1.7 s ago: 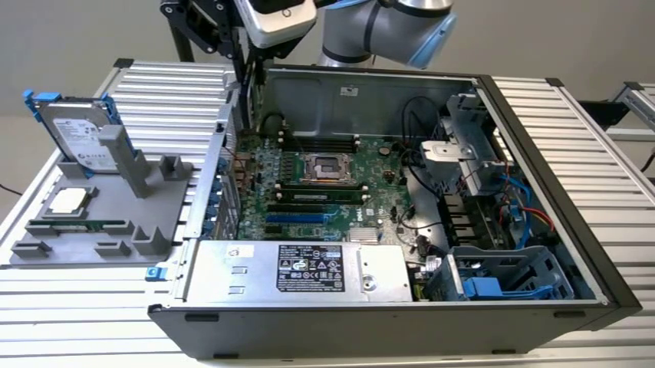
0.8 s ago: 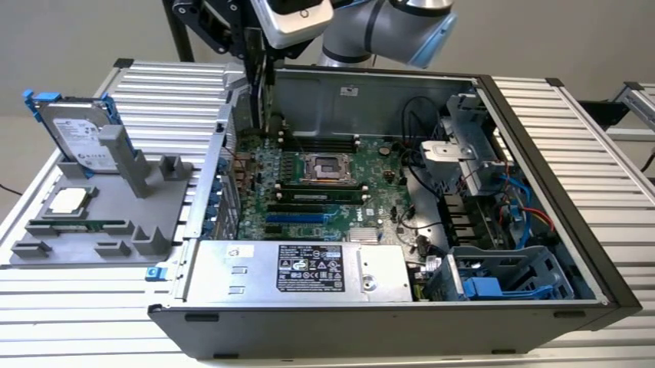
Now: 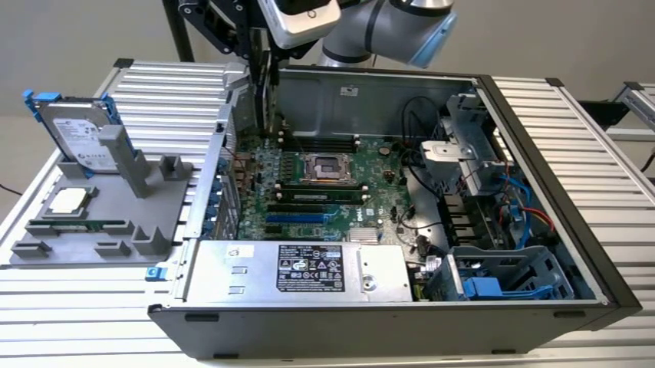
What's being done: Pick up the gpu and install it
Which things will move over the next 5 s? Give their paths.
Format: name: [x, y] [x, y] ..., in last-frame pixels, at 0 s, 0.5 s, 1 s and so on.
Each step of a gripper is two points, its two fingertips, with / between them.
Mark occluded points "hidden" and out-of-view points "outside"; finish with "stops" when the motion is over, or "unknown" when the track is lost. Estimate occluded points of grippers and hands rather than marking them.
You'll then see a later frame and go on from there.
graphics card with black cooler: [263, 84] [263, 84] [267, 84] [273, 84] [281, 84] [289, 84] [297, 84] [305, 84] [313, 84] [321, 84] [329, 84]
gripper: [265, 79]/[265, 79] [265, 79]/[265, 79] [267, 79]/[267, 79] [274, 79]/[274, 79] [282, 79]/[282, 79] [289, 80]/[289, 80] [297, 80]/[297, 80] [305, 80]/[305, 80] [312, 80]/[312, 80] [319, 81]/[319, 81] [326, 81]/[326, 81]

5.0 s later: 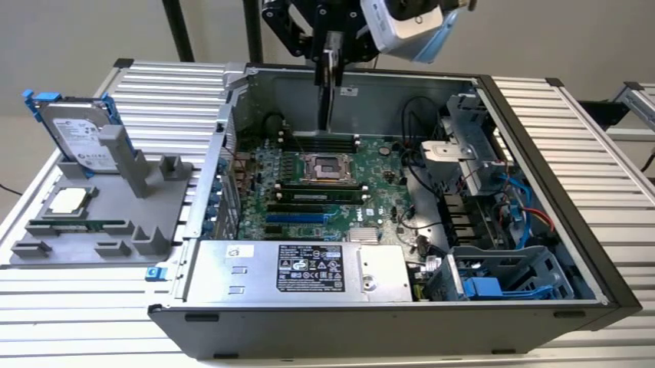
graphics card with black cooler: [329, 84] [335, 84] [340, 84] [344, 84] [347, 84] [350, 84] stops
gripper: [326, 81]/[326, 81] [333, 81]/[333, 81] [338, 81]/[338, 81] [341, 81]/[341, 81] [344, 82]/[344, 82] [347, 82]/[347, 82] [350, 82]/[350, 82] stops

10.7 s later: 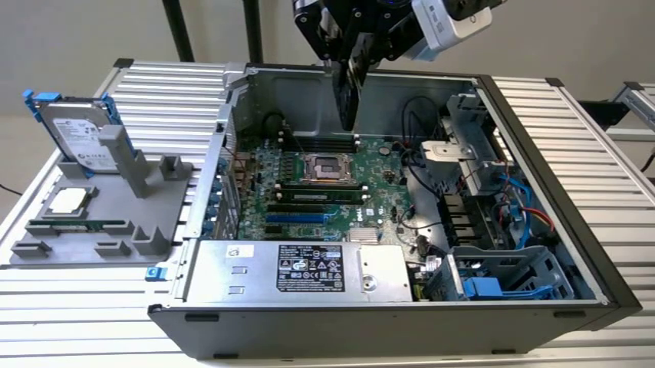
graphics card with black cooler: [349, 84] [348, 84] [346, 84] [345, 84] [344, 84] [343, 84] [341, 84] [340, 84] stops

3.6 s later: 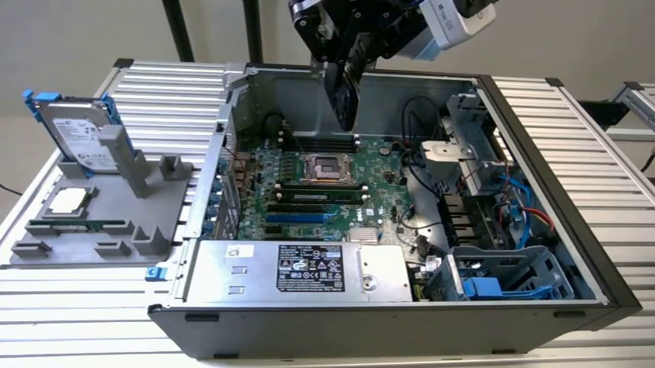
graphics card with black cooler: [340, 84] [338, 84] [337, 83] [335, 83] [334, 83] [332, 83] [331, 83] [329, 83] stops

